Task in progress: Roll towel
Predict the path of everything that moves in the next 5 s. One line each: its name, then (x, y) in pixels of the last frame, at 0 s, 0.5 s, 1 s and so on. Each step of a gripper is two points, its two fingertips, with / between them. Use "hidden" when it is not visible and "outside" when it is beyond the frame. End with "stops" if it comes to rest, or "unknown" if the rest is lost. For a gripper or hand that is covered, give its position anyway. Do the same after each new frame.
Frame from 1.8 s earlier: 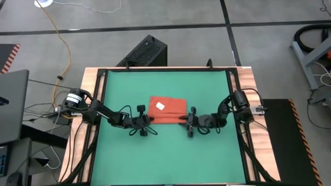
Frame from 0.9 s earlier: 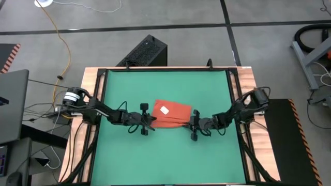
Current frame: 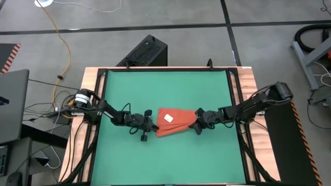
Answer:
orange towel: (176, 121) (174, 120) (177, 113) (179, 111) (180, 110) (180, 110) (181, 109) (182, 108) (185, 108) stops
robot's left gripper: (157, 129)/(157, 129) (156, 132)/(156, 132) (155, 137)/(155, 137) (162, 128)/(162, 128) (165, 117)/(165, 117) (165, 111)/(165, 111) (167, 111)/(167, 111) (167, 113)/(167, 113) stops
robot's right gripper: (189, 128)/(189, 128) (188, 123)/(188, 123) (189, 117)/(190, 117) (190, 117)/(191, 117) (190, 117)/(191, 117) (190, 118)/(191, 118) (190, 118)/(191, 118) (191, 117)/(192, 116) (197, 114)/(198, 113) (197, 118)/(200, 115) (192, 118)/(194, 114)

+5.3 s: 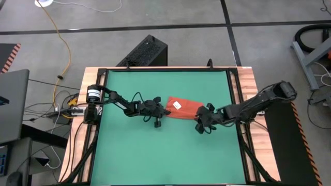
orange towel: (185, 108) (185, 108) (181, 114) (178, 120) stops
robot's left gripper: (166, 115)/(166, 115) (166, 115)/(166, 115) (163, 119)/(163, 119) (156, 132)/(156, 132) (157, 129)/(157, 129) (159, 128)/(159, 128) (158, 124)/(158, 124) (159, 118)/(159, 122) (163, 124)/(163, 124) stops
robot's right gripper: (193, 120)/(195, 116) (197, 116)/(199, 113) (195, 122)/(197, 119) (191, 134)/(192, 131) (188, 129)/(190, 125) (186, 132)/(187, 129) (187, 132)/(188, 129) (187, 132)/(188, 129) (187, 132)/(188, 129) (189, 131)/(190, 128) (188, 136)/(190, 130)

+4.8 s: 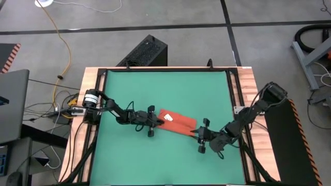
orange towel: (177, 122) (177, 122) (177, 122) (177, 123) (177, 127) (177, 128) (178, 130) (179, 131) stops
robot's left gripper: (161, 124)/(161, 124) (161, 124)/(161, 124) (160, 125)/(160, 125) (160, 129)/(160, 129) (161, 128)/(161, 128) (165, 125)/(165, 125) (165, 127)/(165, 127) (163, 133)/(163, 133) (163, 135)/(163, 135) (163, 136)/(163, 136) (163, 132)/(163, 132)
robot's right gripper: (189, 136)/(190, 132) (186, 139)/(188, 129) (188, 135)/(191, 127) (190, 132)/(190, 131) (192, 138)/(192, 137) (192, 139)/(192, 138) (193, 142)/(194, 142) (195, 139)/(195, 139) (195, 137)/(196, 137) (197, 134)/(198, 134) (197, 133)/(198, 133)

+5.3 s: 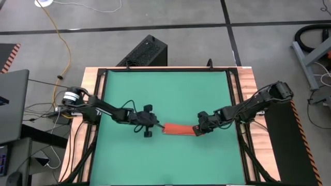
orange towel: (182, 130) (182, 130) (181, 131) (181, 130) (181, 129) (179, 129) (177, 129) (176, 129) (176, 128) (175, 125) (174, 125)
robot's left gripper: (160, 123)/(160, 123) (169, 128)/(169, 128) (170, 129)/(170, 129) (166, 129)/(166, 129) (166, 129)/(166, 129) (166, 129)/(166, 129) (168, 126)/(168, 126) (168, 130)/(168, 130) (165, 129)/(165, 129) (165, 126)/(165, 126) (163, 125)/(163, 125)
robot's right gripper: (197, 133)/(197, 133) (196, 132)/(197, 132) (194, 133)/(195, 133) (192, 126)/(195, 123) (193, 126)/(195, 121) (188, 130)/(190, 125) (186, 132)/(188, 127) (185, 131)/(187, 127) (183, 129)/(186, 125) (181, 125)/(184, 120) (178, 127)/(179, 122)

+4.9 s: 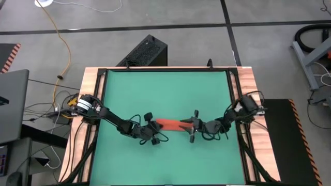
robot's left gripper: (164, 126)/(164, 126) (164, 127)/(164, 127) (167, 122)/(167, 122) (164, 122)/(164, 122) (159, 122)/(159, 122) (137, 105)/(137, 105) (131, 106)/(131, 106) (130, 100)/(130, 100) (130, 98)/(130, 98) (131, 106)/(131, 106) (132, 110)/(132, 110)
robot's right gripper: (179, 126)/(180, 121) (175, 128)/(176, 124) (175, 129)/(176, 124) (175, 129)/(176, 124) (184, 122)/(183, 116) (204, 111)/(203, 104) (210, 112)/(209, 106) (208, 112)/(208, 107) (207, 109)/(207, 103) stops

